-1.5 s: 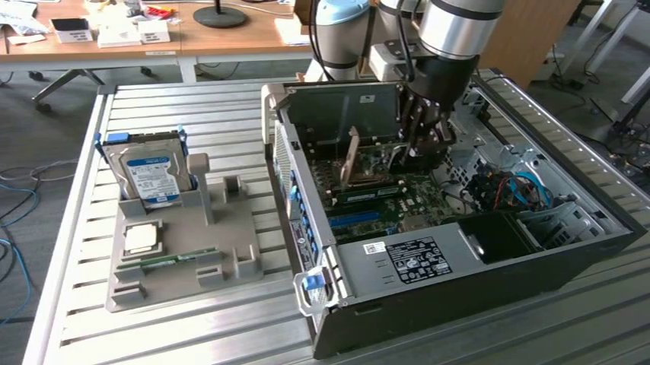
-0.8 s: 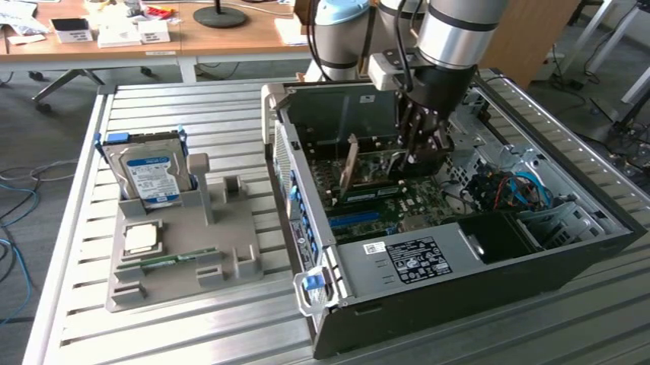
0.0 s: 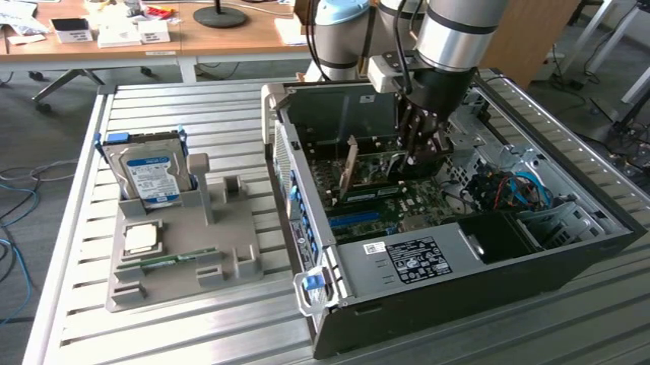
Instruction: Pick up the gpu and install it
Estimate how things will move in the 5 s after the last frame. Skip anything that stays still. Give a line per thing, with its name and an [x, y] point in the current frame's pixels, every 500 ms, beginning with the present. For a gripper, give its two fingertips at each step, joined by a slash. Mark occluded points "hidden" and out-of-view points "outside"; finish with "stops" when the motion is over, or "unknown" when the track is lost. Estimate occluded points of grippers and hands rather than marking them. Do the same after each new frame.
graphics card: [392, 169] [391, 171] [391, 172] [390, 173] [389, 174] [387, 176] [385, 178] [383, 180] [381, 182] stops
gripper: [401, 162]/[405, 170] [400, 165]/[404, 173] [399, 167]/[403, 175] [399, 167]/[403, 175] [397, 167]/[402, 175] [394, 168]/[398, 176] [392, 171]/[396, 179] [392, 173]/[396, 181] [389, 176]/[393, 184] [387, 179]/[391, 187] [385, 180]/[389, 188]

